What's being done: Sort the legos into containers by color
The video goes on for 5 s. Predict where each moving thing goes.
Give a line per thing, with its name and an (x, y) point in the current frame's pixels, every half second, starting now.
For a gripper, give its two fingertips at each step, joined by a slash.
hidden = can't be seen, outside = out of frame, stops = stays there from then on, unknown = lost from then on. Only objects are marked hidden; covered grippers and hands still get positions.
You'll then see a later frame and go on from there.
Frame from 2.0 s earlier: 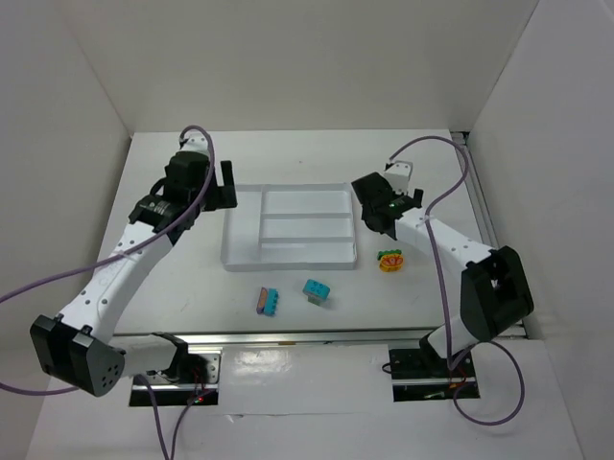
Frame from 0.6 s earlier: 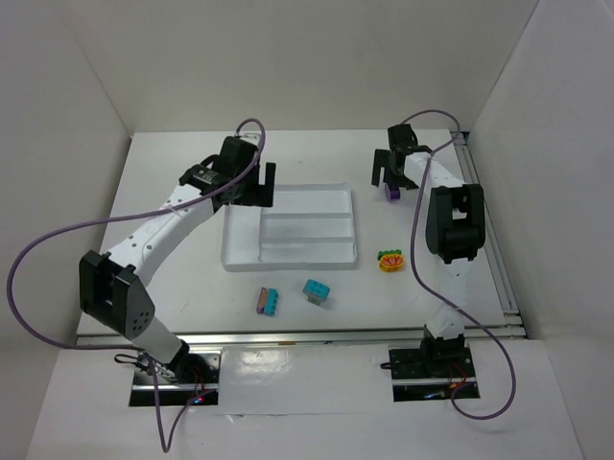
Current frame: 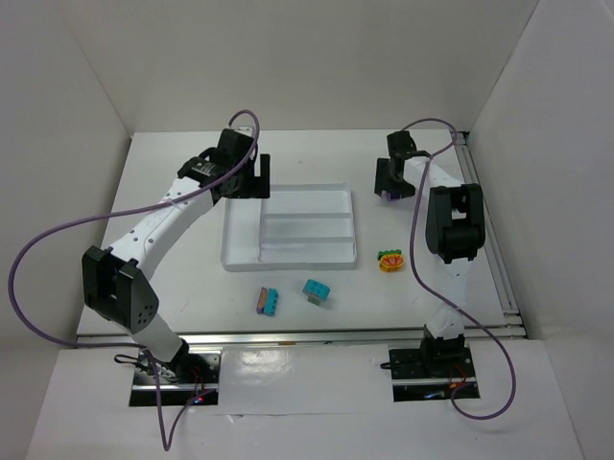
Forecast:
purple lego brick: (392, 192) (392, 192) hidden hidden (303, 200) (303, 200) (303, 200) (303, 200) (303, 200) hidden hidden
rounded teal lego brick: (317, 289) (317, 289) (317, 289) (317, 289) (317, 289) (317, 289) (317, 289) hidden hidden (300, 202) (299, 203)
small green lego brick: (315, 301) (315, 301) (315, 301) (315, 301) (315, 301) (315, 301) (315, 301) hidden (301, 259) (283, 218) (279, 211)
small green lego brick: (316, 297) (316, 297) (316, 297) (316, 297) (316, 297) (316, 297) (316, 297) hidden (304, 256) (290, 215) (286, 208)
robot's left gripper: (232, 190)/(264, 191) (228, 188)/(261, 188) (231, 187)/(263, 187) (201, 192)/(232, 184) (206, 205)/(236, 196) (209, 211)/(239, 203) (212, 203)/(243, 195) (213, 203)/(243, 195) (246, 209)/(268, 205) (273, 214)/(280, 211) (280, 207)/(281, 208)
robot's right gripper: (382, 195)/(402, 197) (386, 196)/(397, 197) (359, 180)/(370, 180) (301, 190)/(311, 189) (292, 197)/(314, 195) (313, 213)/(339, 206) (305, 296)/(328, 280) (317, 293)/(327, 287) (315, 230)/(325, 229) (299, 210)/(304, 211) (298, 209)/(302, 210)

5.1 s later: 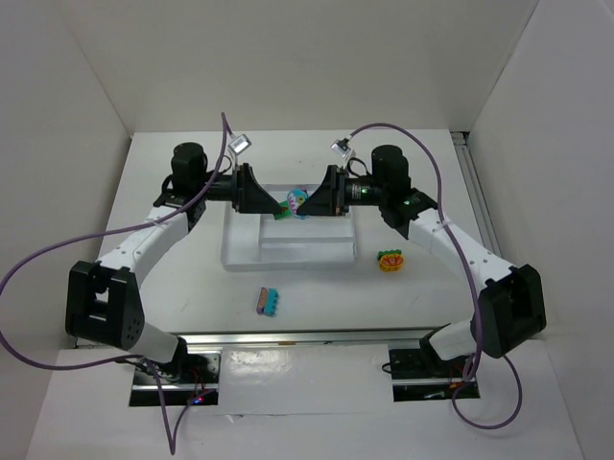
rounded teal lego brick: (298, 203) (306, 202) (332, 195) (330, 221) stops
small green lego brick: (278, 212) (276, 214) (266, 209) (247, 211) (249, 211) (267, 209) (277, 210) stops
small green lego brick: (286, 209) (284, 210) (273, 205) (253, 207) (256, 208) (274, 206) (284, 207) stops
robot's left gripper: (282, 208)/(283, 209) (286, 212)/(286, 212) (267, 203)/(270, 201) (244, 208)/(251, 204) (247, 209)/(255, 205) (275, 210)/(277, 207) (282, 208)/(283, 206) (283, 208)/(284, 206) (283, 210)/(283, 208) (280, 215)/(282, 210) (278, 214)/(279, 211)
robot's right gripper: (297, 210)/(301, 211) (298, 213)/(301, 214) (332, 196)/(341, 197) (328, 225)/(339, 223) (320, 229)/(344, 224) (298, 207)/(313, 204) (288, 210)/(295, 209) (285, 215)/(288, 215) stops

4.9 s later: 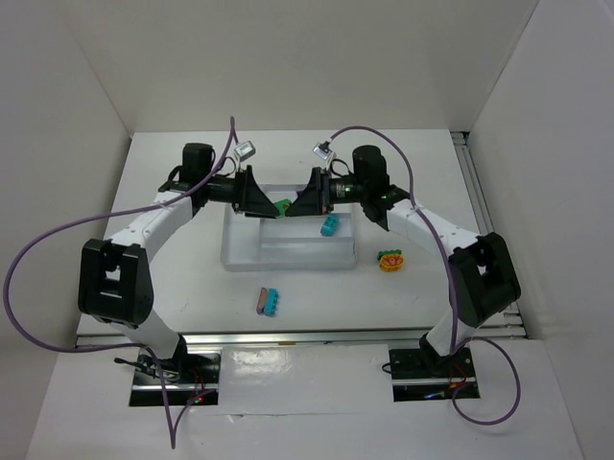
small green lego brick: (279, 209) (279, 210) (276, 209) (275, 224) (290, 246) (293, 249) (291, 255) stops
small green lego brick: (286, 206) (286, 207) (290, 206) (314, 212) hidden hidden (327, 255) stops
robot's left gripper: (278, 216)/(279, 212) (279, 211)/(279, 210) (275, 210)/(276, 209) (271, 225)/(275, 223) (286, 249)/(294, 249) (284, 246)/(302, 245) (269, 236)/(292, 237) (245, 283)/(265, 284) (256, 278)/(279, 279) (261, 270)/(283, 272) (272, 261)/(295, 264)
robot's right gripper: (286, 212)/(289, 212) (286, 212)/(289, 213) (290, 212)/(293, 212) (311, 217)/(319, 219) (326, 240)/(336, 241) (318, 252)/(340, 252) (328, 236)/(346, 236) (345, 253)/(367, 255) (395, 253)/(418, 273) (381, 245)/(399, 268) (386, 249)/(399, 265)

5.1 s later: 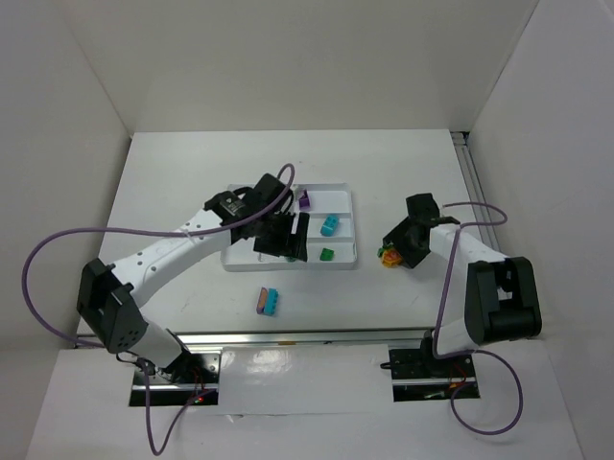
rounded orange lego brick: (391, 258) (369, 211) (361, 214) (357, 215) (357, 215) (356, 215) (348, 215) (326, 207) (328, 197) stops
flat green lego plate: (388, 250) (363, 204) (355, 206) (352, 204) (351, 204) (350, 204) (342, 206) (319, 200) (319, 190) (319, 190) (313, 188)
robot's left gripper: (280, 254)/(306, 258) (339, 238)/(358, 243) (325, 219)/(345, 221) (342, 216)/(354, 220) (345, 218)/(353, 220) (344, 216)/(350, 218) (336, 219)/(341, 220) (314, 214)/(317, 212) (316, 204)/(317, 203) stops
robot's right gripper: (386, 247)/(399, 262) (361, 200)/(378, 208) (351, 206)/(367, 214) (347, 207)/(361, 214) (347, 206)/(362, 214) (347, 207)/(363, 214) (343, 206)/(365, 215) (345, 207)/(358, 217) (329, 202)/(338, 208) (327, 197)/(331, 201) (327, 200)/(330, 202)

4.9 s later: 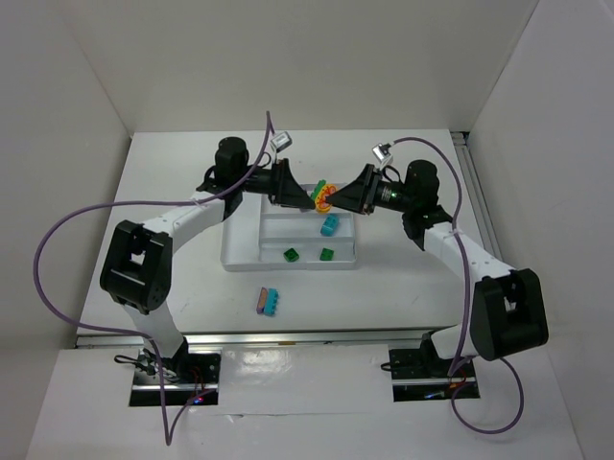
rounded orange lego brick: (325, 197) (331, 212) (362, 206) (365, 210) (365, 211) (345, 209) (287, 207) (242, 216) (234, 219) (233, 230) (233, 229)
flat green lego plate: (318, 191) (297, 176) (274, 230) hidden hidden (277, 253) (277, 253) (277, 253) (277, 253) hidden (277, 253)
robot's left gripper: (314, 206)/(314, 204) (295, 192)/(296, 189) (267, 241)/(277, 240) (263, 260)/(274, 261) (267, 251)/(282, 253) (260, 244)/(283, 248) (183, 180)/(214, 168) (167, 202)/(198, 186) (166, 201)/(197, 185) (173, 206)/(202, 190) (173, 207)/(202, 191)
robot's right gripper: (327, 199)/(330, 201) (332, 210)/(336, 213) (364, 204)/(373, 208) (365, 208)/(373, 212) (365, 209)/(374, 213) (362, 210)/(370, 214) (280, 210)/(290, 209) (234, 215)/(252, 212) (262, 234)/(283, 226) (269, 307)/(286, 279) (270, 310)/(281, 280)

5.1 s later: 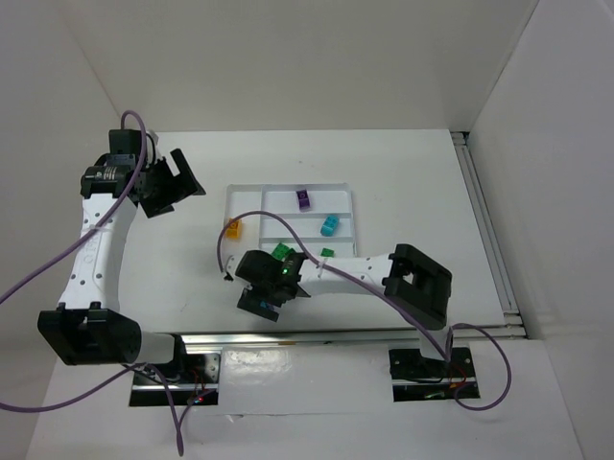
teal, brown and lilac lego stack: (266, 302) (263, 303) (264, 296) (264, 295) (264, 295) (264, 295) (264, 295) (267, 294) (272, 287) (273, 254) (272, 250)
robot's left gripper: (173, 207)/(202, 191) (174, 211)/(203, 196) (175, 211)/(204, 196) (176, 211)/(205, 196) (178, 211)/(206, 196) (183, 210)/(211, 196) (182, 210)/(210, 196) (182, 214)/(210, 201) (182, 217)/(210, 204) (230, 232)/(249, 222) (261, 235)/(275, 232)
robot's right gripper: (269, 310)/(280, 280) (263, 314)/(275, 287) (248, 297)/(268, 274) (251, 298)/(271, 279) (273, 295)/(294, 275) (260, 303)/(284, 285) (251, 298)/(275, 284) (260, 298)/(284, 285) (266, 299)/(280, 291) (271, 264)/(286, 253) (273, 262)/(287, 253)

